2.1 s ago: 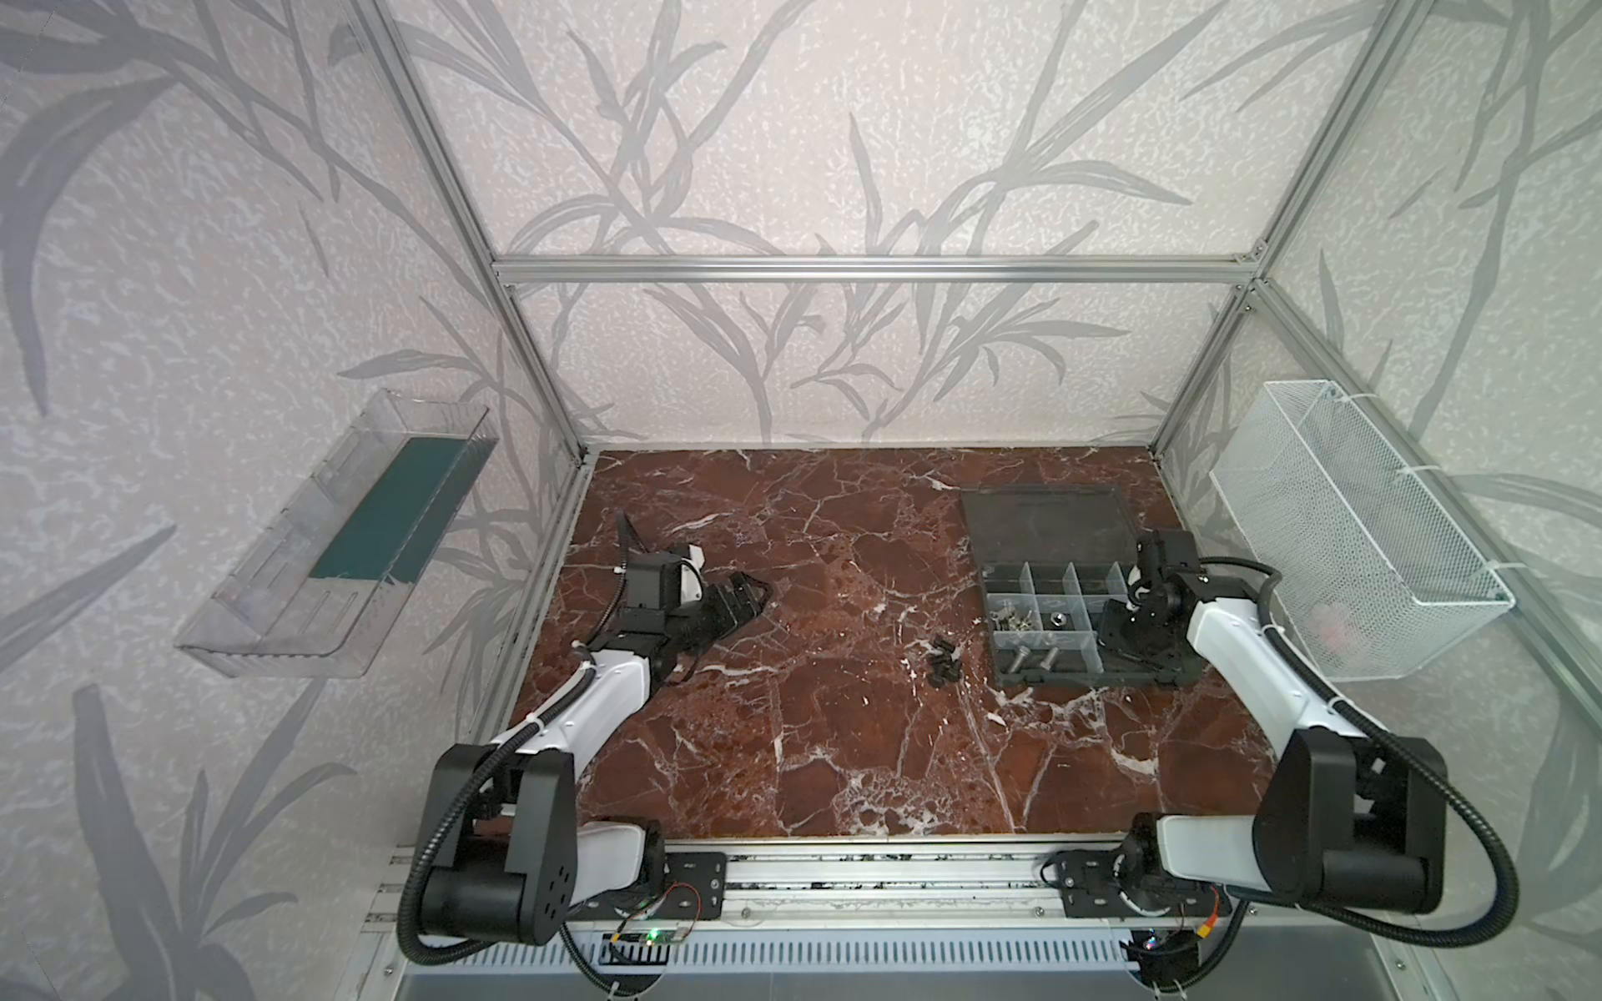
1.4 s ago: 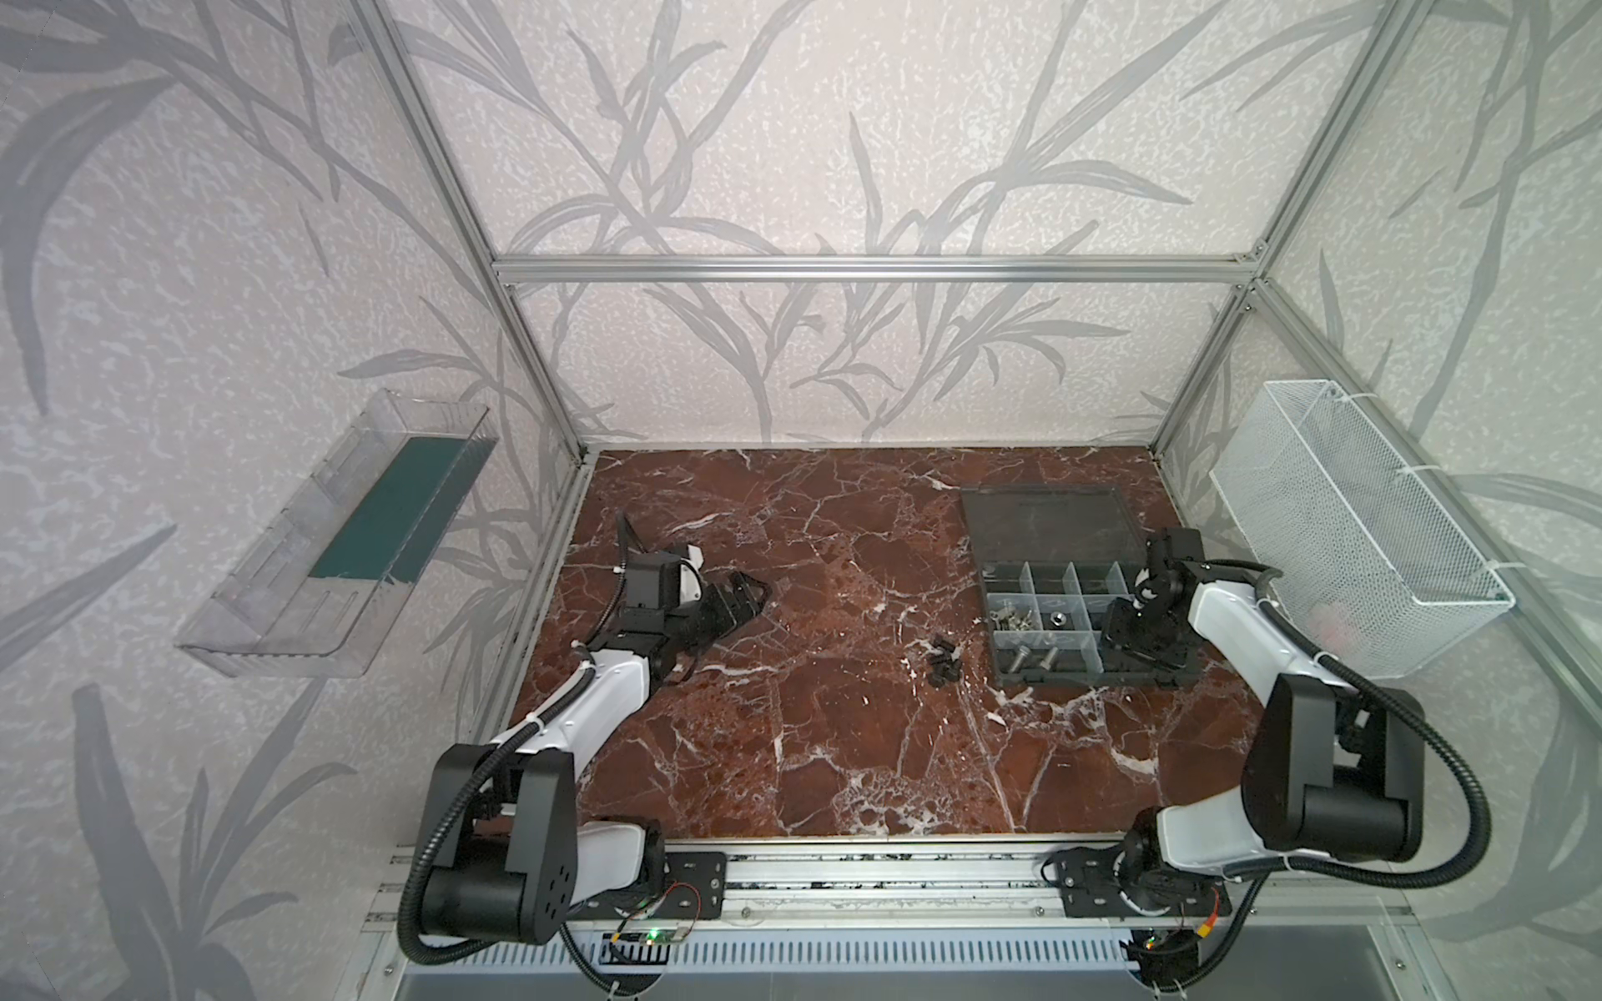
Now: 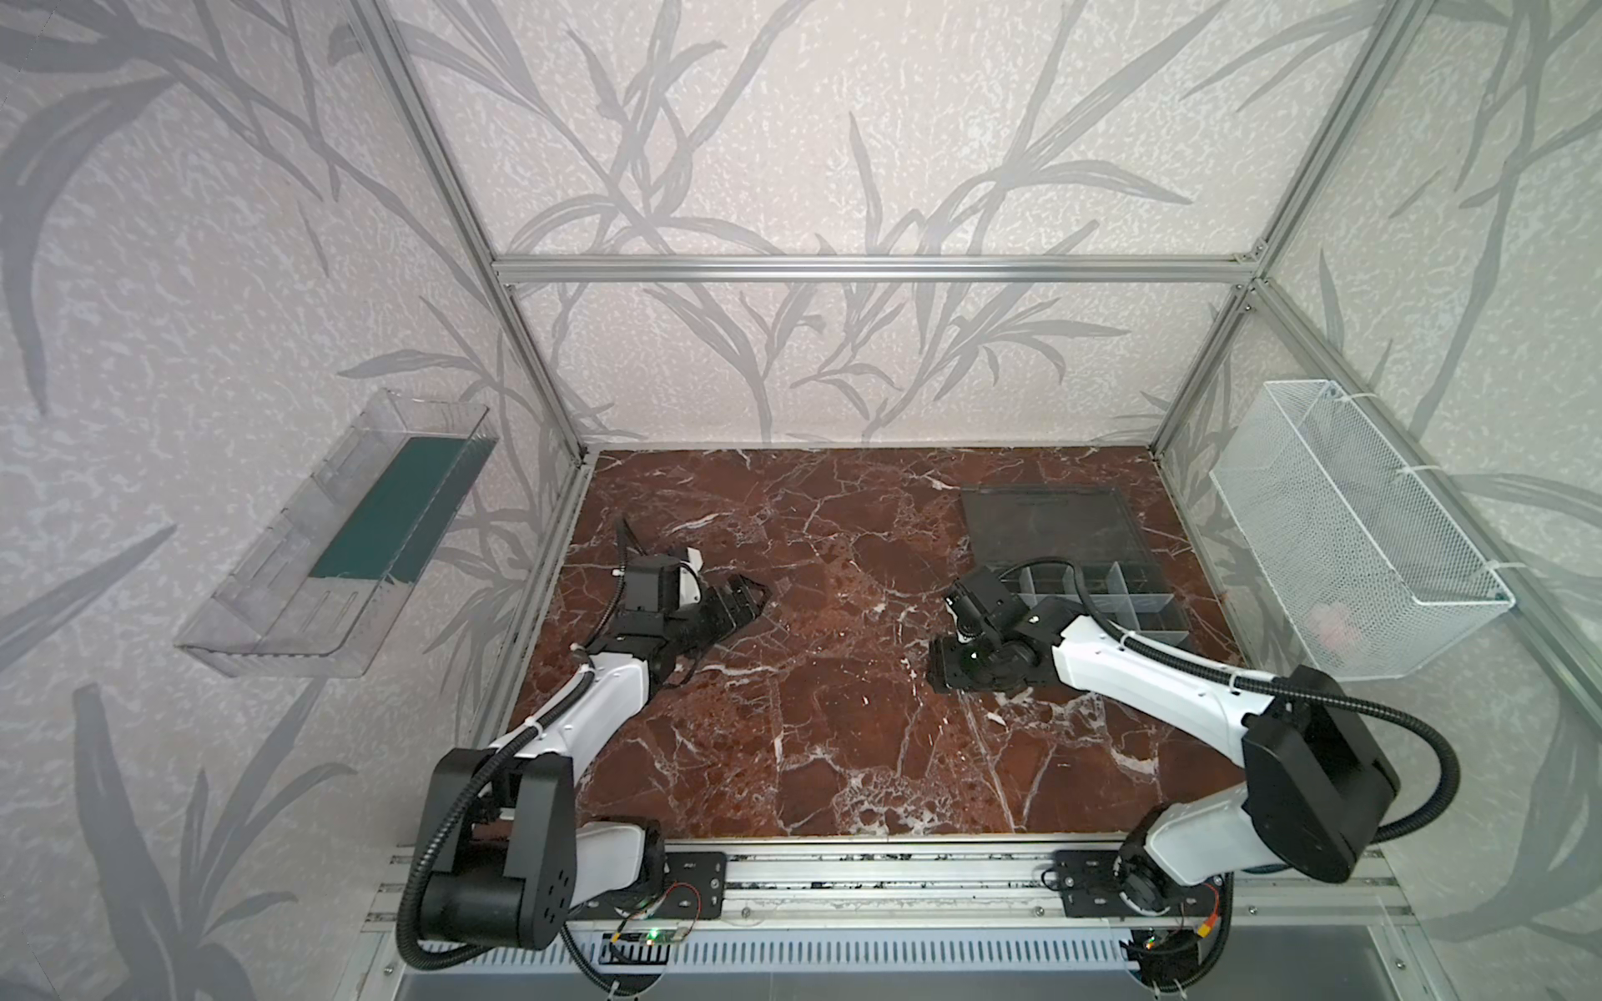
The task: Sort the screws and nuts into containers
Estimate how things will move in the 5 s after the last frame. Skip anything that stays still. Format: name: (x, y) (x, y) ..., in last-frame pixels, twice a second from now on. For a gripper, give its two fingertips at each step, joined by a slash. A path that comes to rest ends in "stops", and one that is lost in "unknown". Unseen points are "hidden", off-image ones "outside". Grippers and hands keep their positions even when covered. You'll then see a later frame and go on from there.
right gripper: (936, 683)/(936, 658) (931, 681)/(932, 659) (926, 678)/(929, 661) (927, 677)/(930, 663) (929, 676)/(932, 666) (937, 672)/(940, 662) (977, 658)/(980, 648) (1059, 655)/(1061, 645) (1124, 653)/(1126, 643) (1122, 649)/(1124, 636) (1092, 628)/(1089, 603)

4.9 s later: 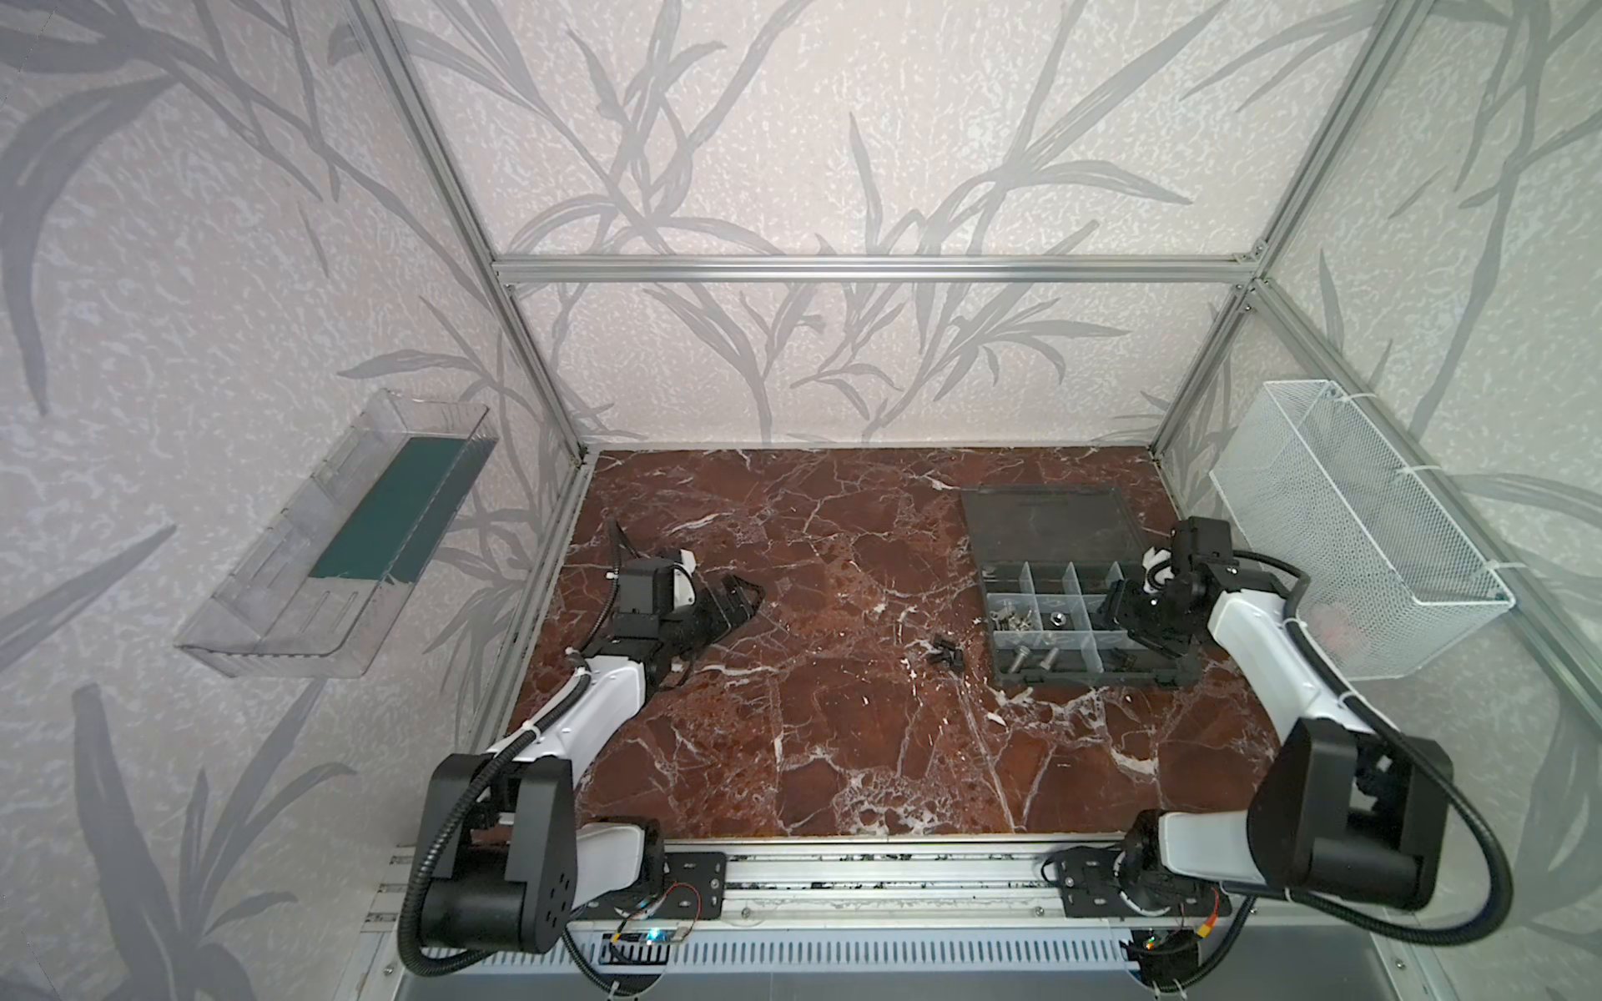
right gripper: (1116, 631)/(1114, 608) (1015, 629)/(1012, 601) (965, 654)/(962, 630) (949, 665)/(947, 647) (951, 663)/(949, 651) (952, 662)/(949, 652) (954, 660)/(952, 650) (979, 657)/(977, 647) (1091, 651)/(1091, 641) (1126, 653)/(1126, 643) (1124, 656)/(1124, 645)

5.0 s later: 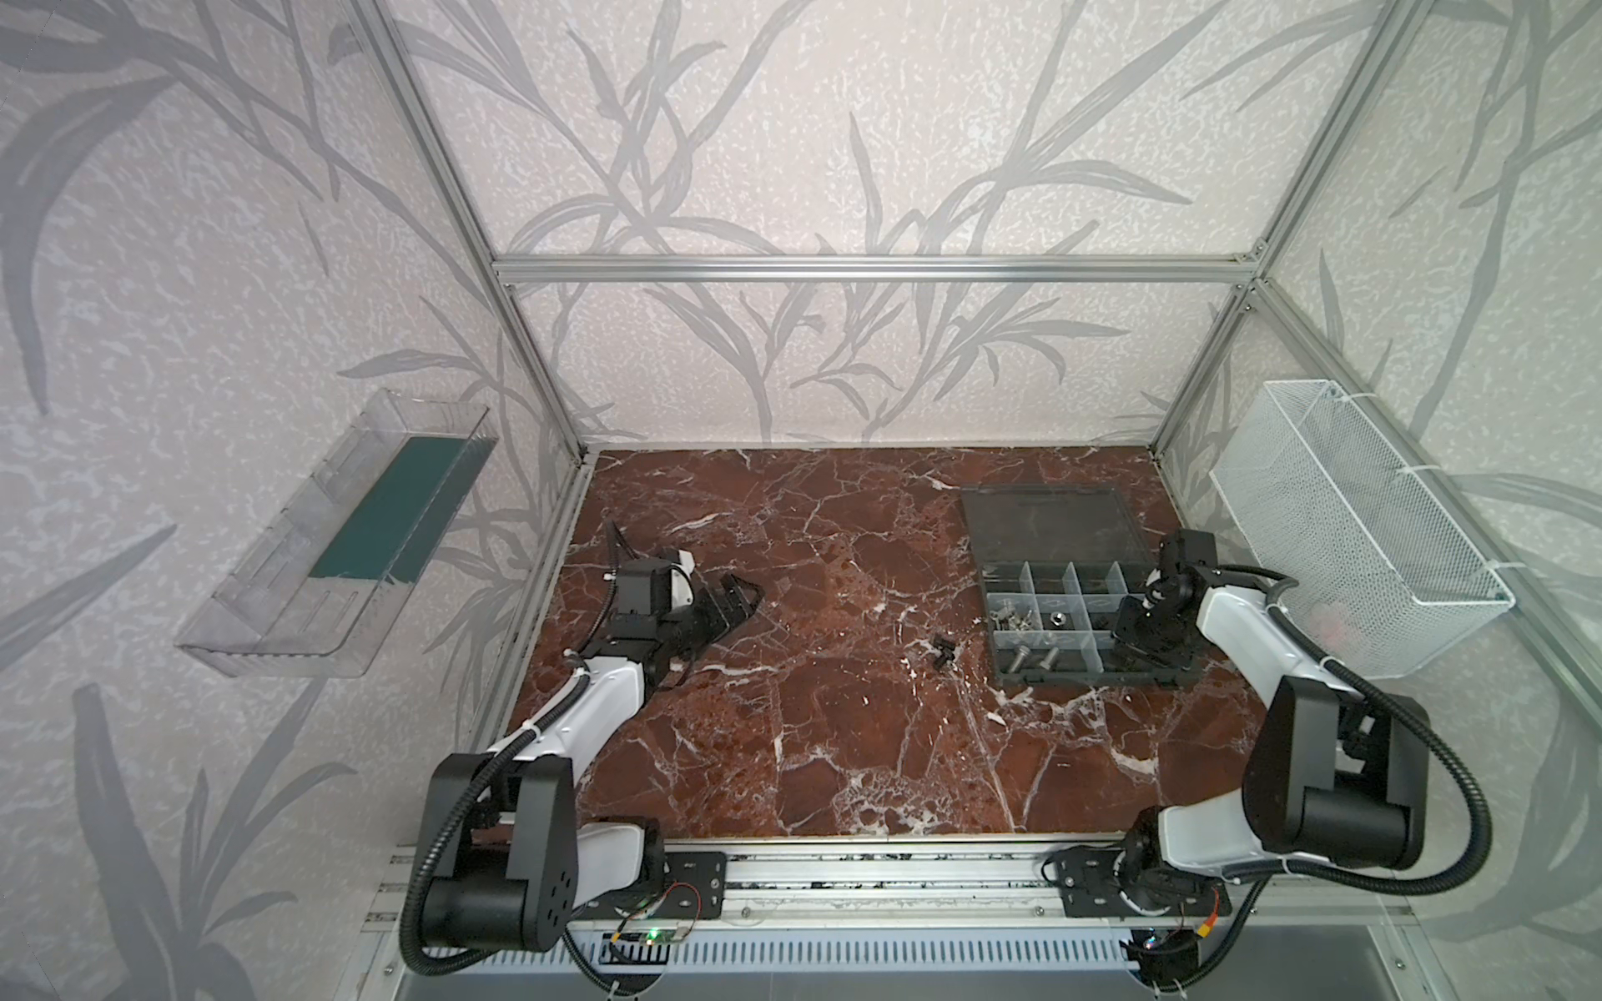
right gripper: (1124, 656)/(1124, 646) (1104, 644)/(1104, 626) (1044, 631)/(1043, 604) (975, 661)/(971, 636) (936, 663)/(936, 644) (936, 662)/(937, 647) (936, 661)/(938, 650) (967, 647)/(969, 637) (1014, 626)/(1014, 616) (1109, 661)/(1109, 651) (1119, 653)/(1119, 643)

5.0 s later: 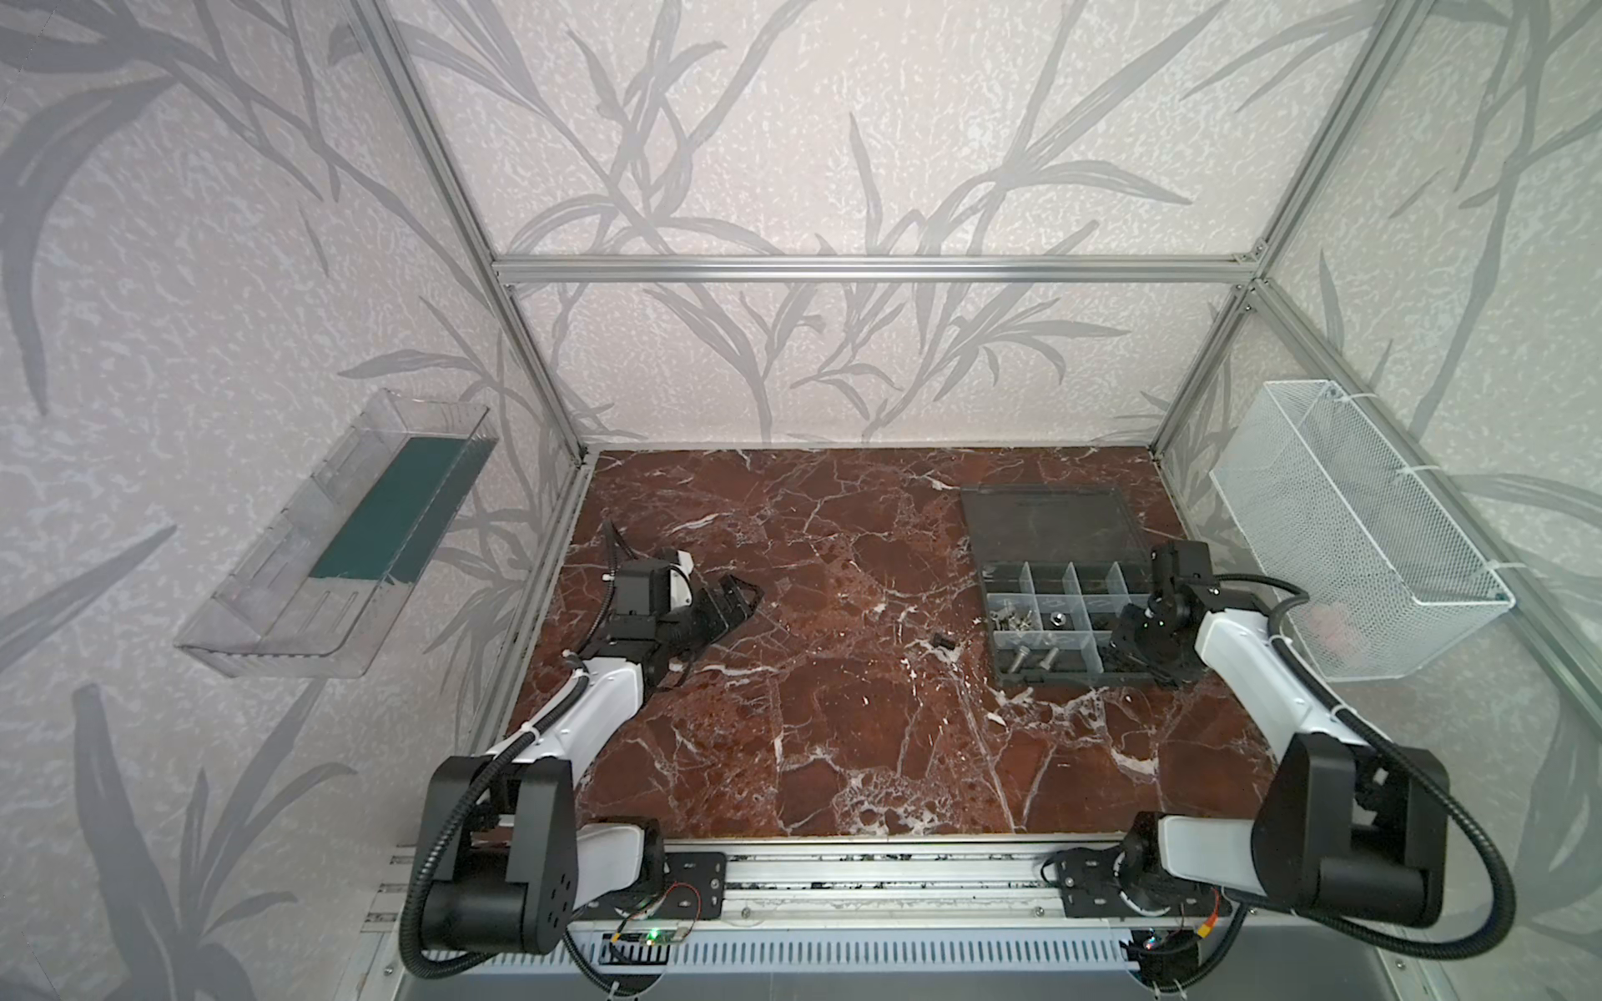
right gripper: (1119, 653)/(1119, 643) (1118, 652)/(1118, 640) (1109, 642)/(1109, 624) (1066, 614)/(1064, 585) (995, 641)/(987, 617) (953, 656)/(940, 636) (939, 656)/(921, 638) (941, 655)/(925, 639) (944, 652)/(933, 641) (969, 646)/(962, 638) (1020, 636)/(1012, 628)

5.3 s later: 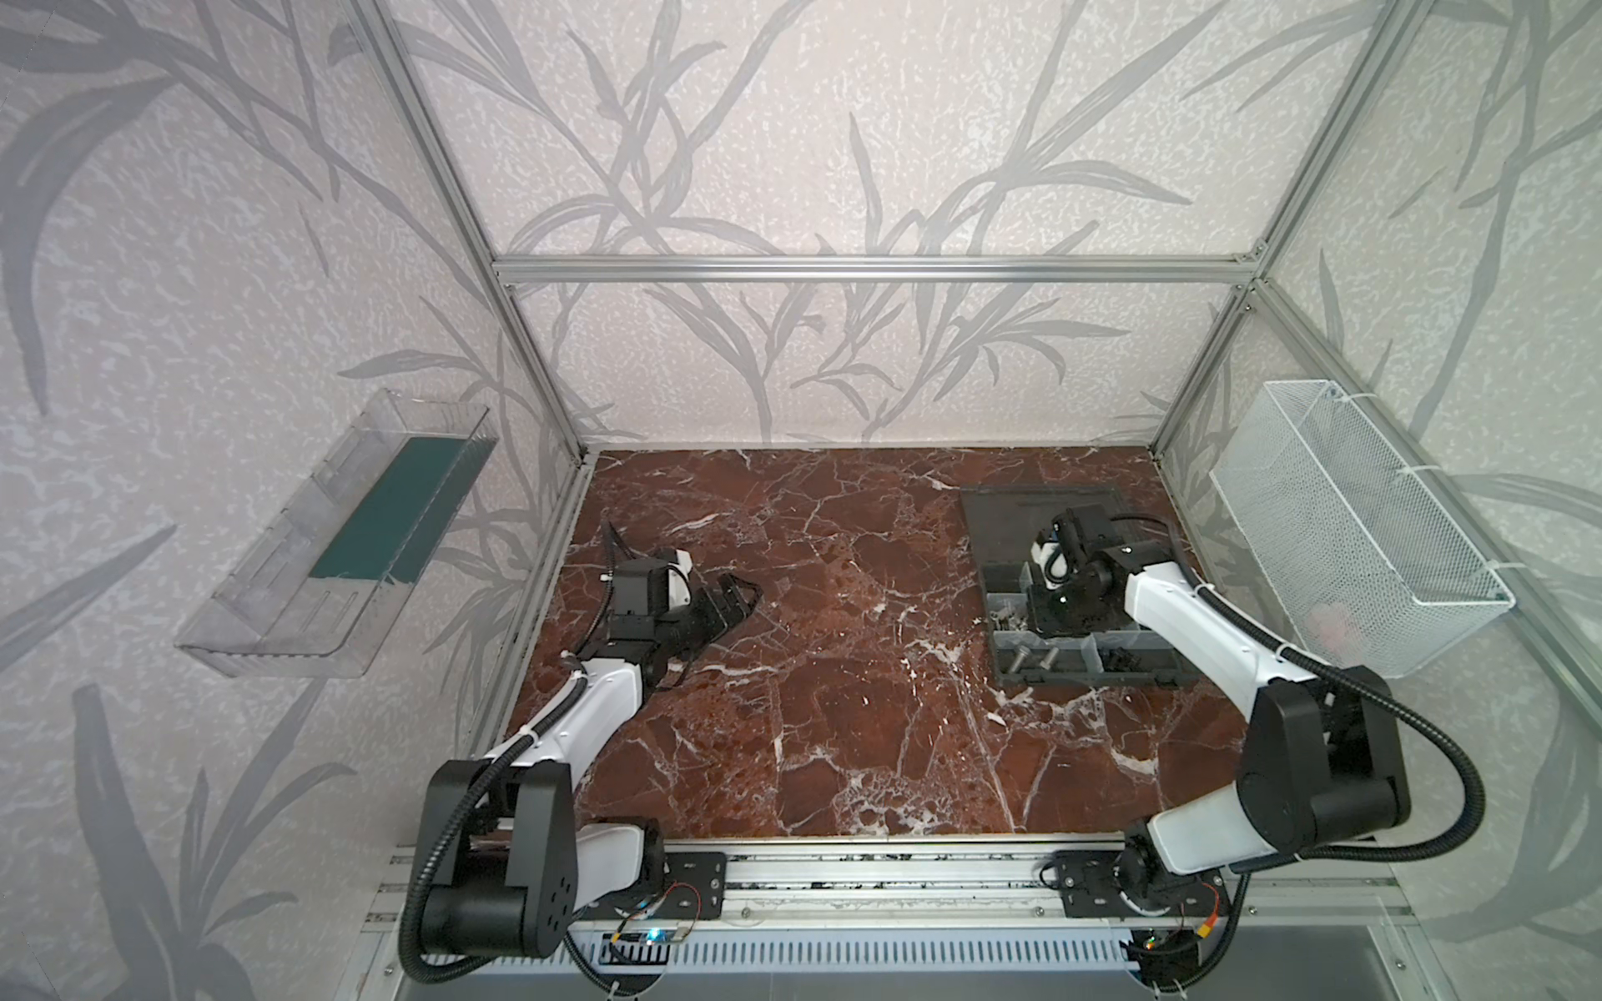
left gripper: (733, 578)/(758, 596) (733, 578)/(758, 596) (733, 578)/(758, 596) (733, 578)/(758, 596) (733, 578)/(758, 596) (724, 571)/(749, 584) (698, 569)/(727, 575) (671, 568)/(703, 566) (658, 588)/(701, 588) stops
right gripper: (1046, 631)/(1039, 623) (1109, 650)/(1107, 640) (1121, 658)/(1121, 648) (1121, 658)/(1121, 648) (1119, 658)/(1119, 641) (1114, 618)/(1110, 589) (1079, 614)/(1087, 592) (1041, 613)/(1064, 598) (1036, 601)/(1064, 593) stops

